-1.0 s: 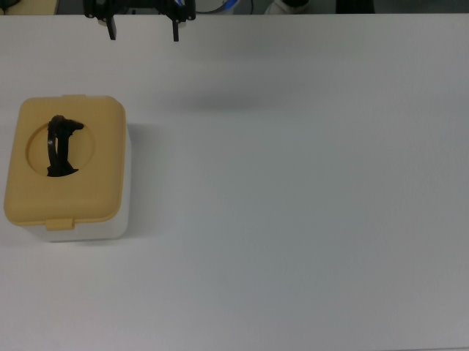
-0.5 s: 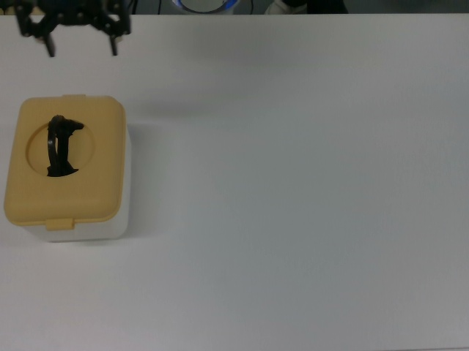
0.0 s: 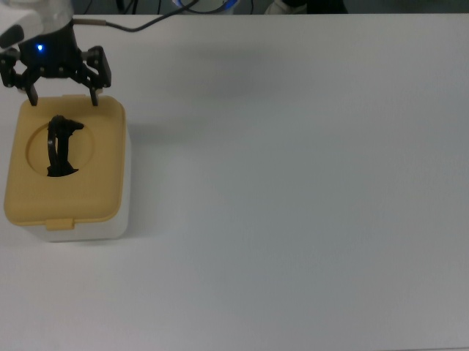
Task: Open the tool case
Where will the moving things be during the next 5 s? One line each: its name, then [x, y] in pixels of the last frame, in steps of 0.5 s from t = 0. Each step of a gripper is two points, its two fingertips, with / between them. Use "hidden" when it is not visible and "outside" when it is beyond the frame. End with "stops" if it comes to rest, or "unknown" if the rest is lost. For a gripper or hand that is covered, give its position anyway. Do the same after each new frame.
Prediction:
yellow lid with black handle: [66, 159] [66, 159] [66, 159] [66, 159] [64, 160] [68, 151] [159, 157] [233, 147] [249, 172] [251, 188] [249, 189]
gripper: [37, 102]/[93, 103] [21, 114]/[74, 111] [34, 134]/[85, 130] [45, 137]/[67, 135] [53, 137]/[59, 137] [54, 126]/[60, 125] [150, 135]/[156, 134] [232, 128]/[237, 127] [249, 155]/[254, 154] [248, 172]/[253, 172] [238, 167]/[251, 165]

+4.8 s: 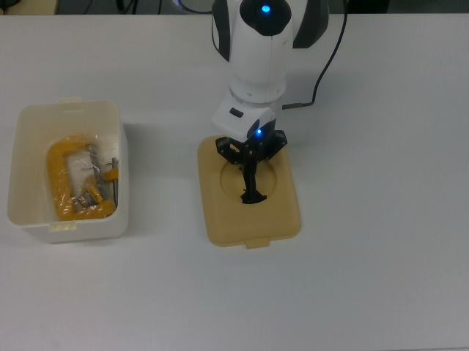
gripper: [246, 173]/[251, 172] [215, 136]/[248, 134] [156, 75]/[210, 74] [112, 24]/[171, 26] [108, 4]/[167, 7] [126, 5]/[186, 5] [139, 7]/[198, 6] [137, 9]/[197, 8] [133, 12]/[192, 12] [133, 12]/[192, 12] unknown

